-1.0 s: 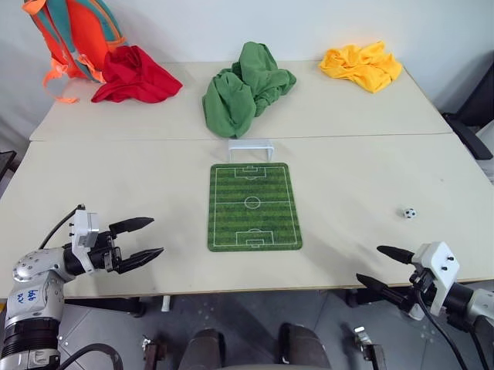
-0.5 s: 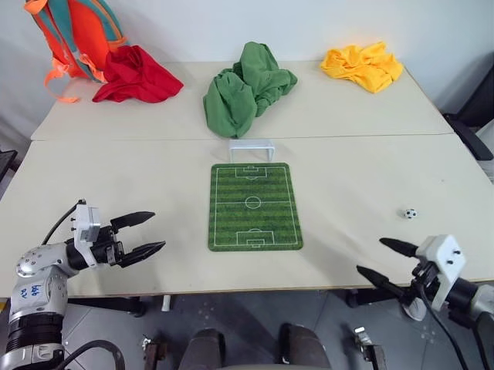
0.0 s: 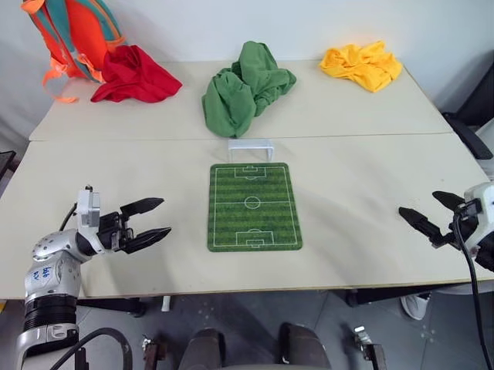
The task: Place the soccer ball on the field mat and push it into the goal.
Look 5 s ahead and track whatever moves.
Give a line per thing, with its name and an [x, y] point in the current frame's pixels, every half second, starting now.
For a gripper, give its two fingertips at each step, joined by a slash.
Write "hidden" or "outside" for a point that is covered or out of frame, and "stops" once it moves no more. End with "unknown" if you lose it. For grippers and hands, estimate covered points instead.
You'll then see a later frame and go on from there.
small black-and-white soccer ball: hidden [408, 214] [405, 214] [318, 223] [258, 235] [249, 240] [246, 235] [252, 231] [249, 230] [247, 223] [228, 150]
left gripper: [164, 200]/[172, 228] [166, 201]/[174, 230] [167, 203]/[175, 231] [154, 202]/[167, 232] [140, 203]/[157, 232] [144, 217]/[158, 249] [147, 215]/[161, 247] [149, 211]/[163, 242] [153, 210]/[166, 241] [152, 213]/[164, 245] [152, 197]/[165, 227]
right gripper: [431, 193]/[398, 208] [417, 202]/[394, 211] [403, 208]/[391, 214] [313, 217]/[309, 227] [250, 230]/[251, 244] [243, 234]/[244, 247] [238, 229]/[240, 259] [232, 215]/[235, 247] [247, 243]/[248, 248] [242, 227]/[242, 231] [262, 145]/[261, 149]

